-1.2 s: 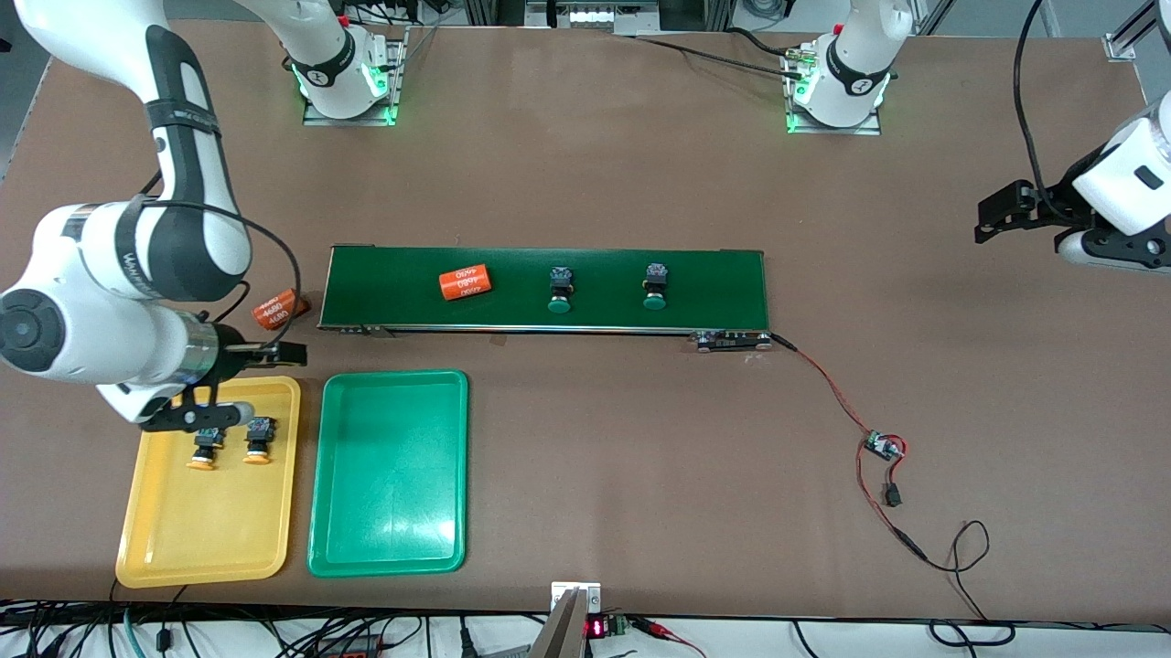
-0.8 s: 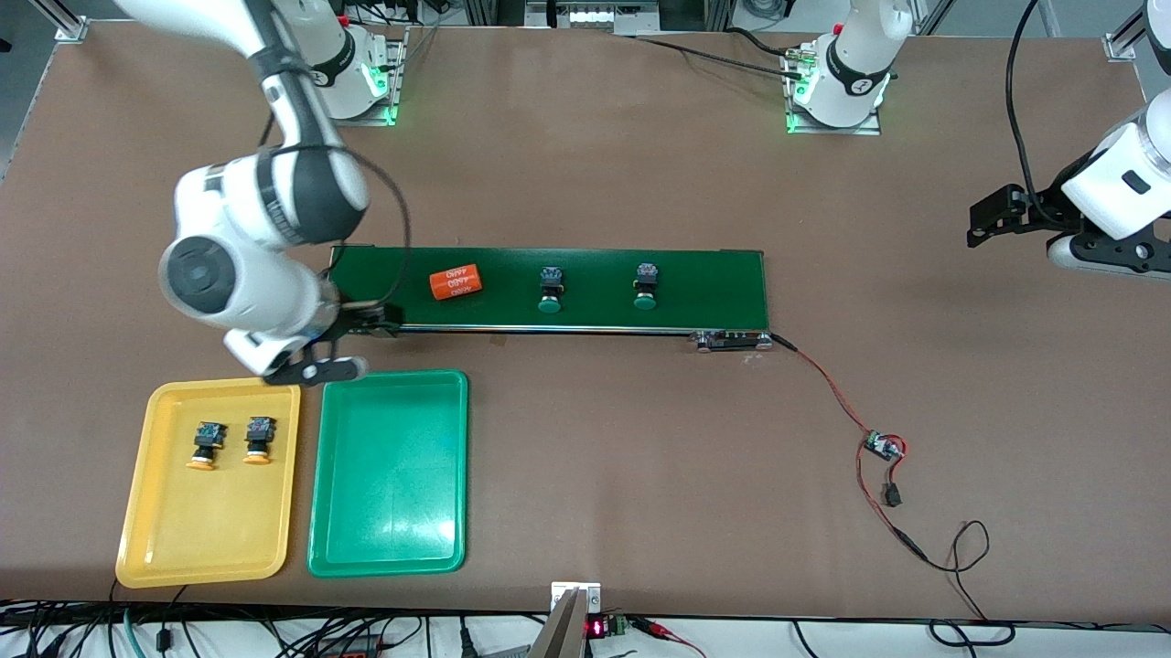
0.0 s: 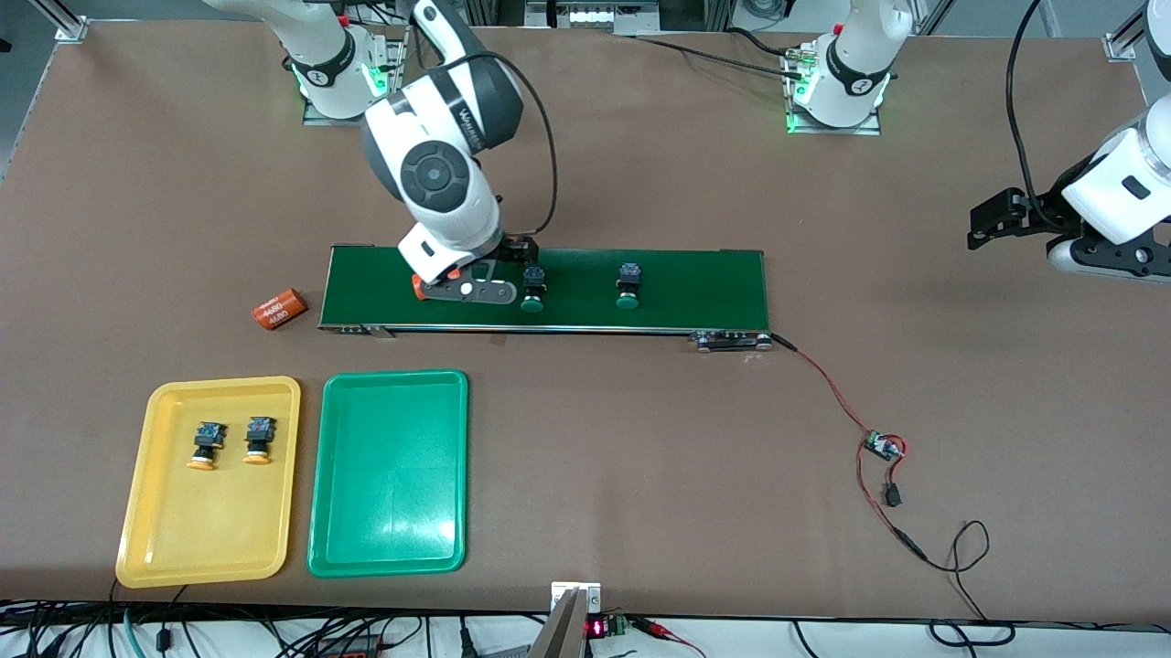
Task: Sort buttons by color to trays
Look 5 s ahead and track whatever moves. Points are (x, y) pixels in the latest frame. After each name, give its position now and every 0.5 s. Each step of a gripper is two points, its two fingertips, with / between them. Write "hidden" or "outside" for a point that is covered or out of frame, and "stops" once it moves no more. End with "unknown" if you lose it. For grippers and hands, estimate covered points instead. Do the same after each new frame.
green push button with black body: (532, 289) (525, 289) hidden hidden hidden hidden hidden hidden (375, 444) stops
green push button with black body: (628, 285) (618, 285) (606, 285) (594, 285) (583, 285) (572, 285) (560, 285) (548, 284) (536, 283) (524, 284) (518, 285)
orange cylinder: (437, 281) (425, 281) (415, 281) (404, 281) (393, 281) (382, 281) hidden hidden hidden (334, 278) (317, 282)
robot's left gripper: (971, 243)/(1044, 252) (973, 244)/(1045, 253) (973, 244)/(1045, 253) (973, 244)/(1045, 253) (972, 243)/(1044, 253) (967, 243)/(1039, 253) (963, 242)/(1035, 253) (950, 241)/(1023, 253) (929, 240)/(1001, 249) stops
robot's right gripper: (464, 258)/(518, 263) (483, 266)/(533, 273) (490, 276)/(537, 286) (500, 280)/(521, 286) (456, 333)/(477, 339) (359, 412)/(382, 410) (357, 434)/(379, 431) (339, 439)/(388, 432) (391, 365)/(446, 364) (489, 282)/(540, 289) (488, 261)/(536, 271)

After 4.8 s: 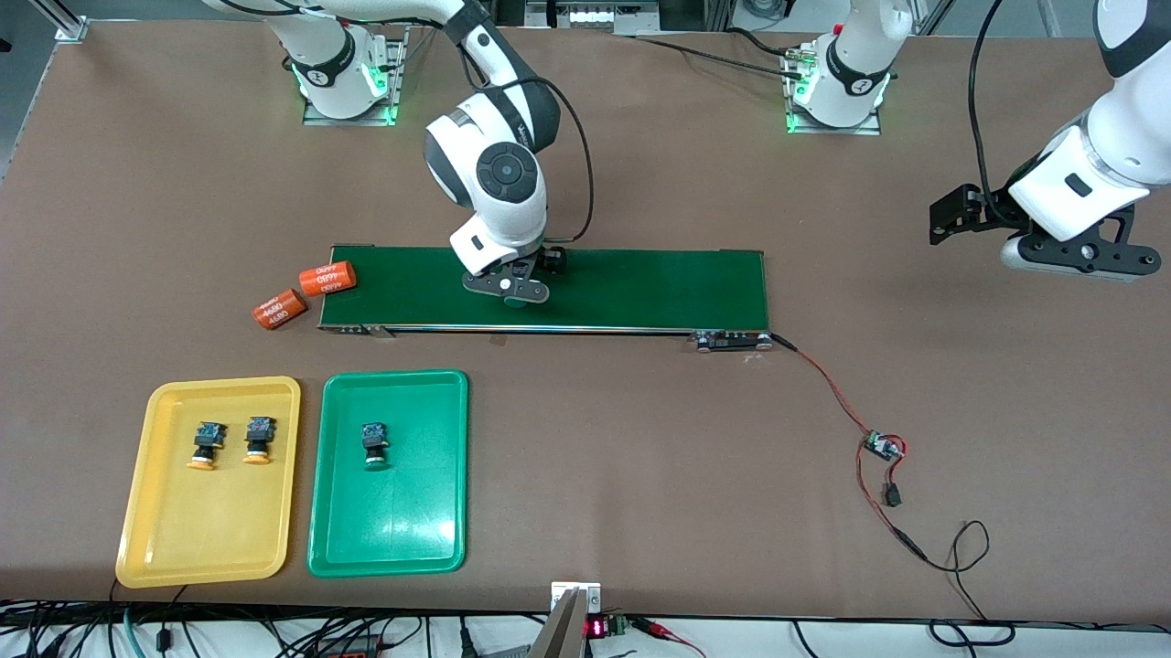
green push button with black body: (518, 285) hidden hidden hidden hidden hidden hidden (412, 442) stops
orange cylinder: (328, 278) (301, 289) (284, 271) (287, 243) (289, 221) (289, 202) (291, 188) (293, 174) (295, 161) stops
robot's left gripper: (934, 238)/(1005, 247) (933, 236)/(1004, 245) (930, 233)/(1002, 242) (930, 232)/(1002, 241) (930, 229)/(1002, 238) (932, 225)/(1003, 234) (939, 226)/(1011, 235) (943, 227)/(1016, 235) (957, 231)/(1029, 237) stops
robot's right gripper: (493, 264)/(543, 273) (482, 262)/(530, 272) (467, 266)/(513, 278) (477, 271)/(501, 278) (458, 314)/(480, 319) (399, 391)/(423, 390) (402, 425)/(424, 422) (394, 431)/(423, 428) (353, 409)/(409, 405) (179, 358)/(243, 362) (77, 281)/(145, 282)

